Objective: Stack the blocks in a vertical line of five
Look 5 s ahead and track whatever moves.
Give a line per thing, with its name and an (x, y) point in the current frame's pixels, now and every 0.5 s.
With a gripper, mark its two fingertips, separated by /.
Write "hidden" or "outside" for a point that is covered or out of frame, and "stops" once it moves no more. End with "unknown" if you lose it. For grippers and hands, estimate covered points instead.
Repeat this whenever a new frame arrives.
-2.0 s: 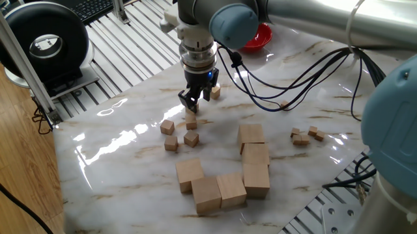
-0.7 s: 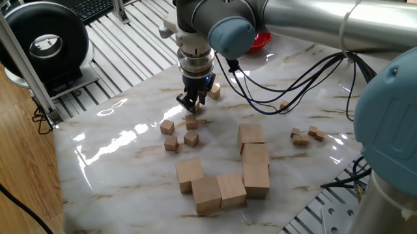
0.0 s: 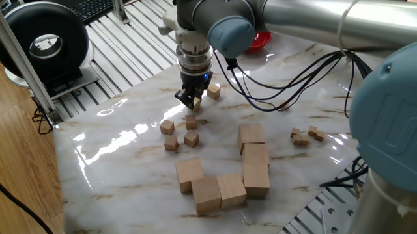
small wooden cube: (194, 103) (195, 100) (198, 92) (203, 84) (209, 80) (212, 77) (213, 78) (214, 79) stops
gripper: (191, 108)/(198, 102) (192, 104)/(198, 100) (195, 96)/(200, 92) (201, 88)/(206, 84) (208, 82)/(212, 78) (211, 81)/(215, 77) (210, 82)/(215, 78) (210, 84)/(215, 80) stops

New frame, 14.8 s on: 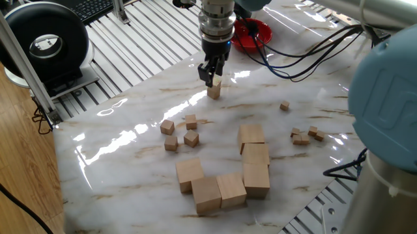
gripper: (209, 86)/(218, 76) (201, 90)/(211, 79) (196, 105)/(206, 94) (196, 120)/(206, 107) (196, 130)/(205, 117) (195, 131)/(203, 120) (194, 129)/(201, 118) (191, 127)/(199, 113) (190, 123)/(196, 110) (189, 119)/(194, 110) (191, 116)/(194, 110)

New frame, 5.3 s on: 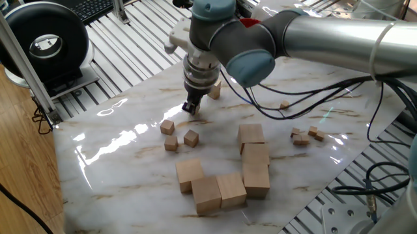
small wooden cube: (194, 109) (197, 91) (204, 75) (210, 67) (210, 66) (211, 68) (212, 70) (213, 72) stops
gripper: (192, 112)/(195, 106) (195, 95)/(198, 90) (200, 80)/(204, 76) (207, 71)/(211, 68) (209, 70)/(212, 66) (209, 70)/(212, 68) (210, 72)/(213, 70) (211, 75)/(214, 73) (212, 76)/(214, 74) stops

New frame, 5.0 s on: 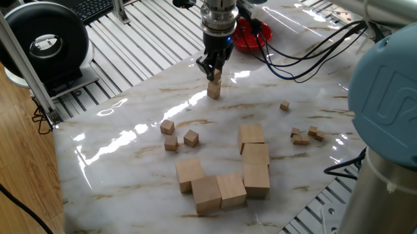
gripper: (212, 78)/(215, 76) (212, 79)/(215, 77) (212, 79)/(215, 77) (212, 80)/(216, 77) (211, 81)/(217, 77) (211, 82)/(218, 75) (211, 83)/(219, 75) (210, 84)/(219, 75) (212, 82)/(221, 73) (214, 78)/(223, 69) (212, 76)/(221, 67)

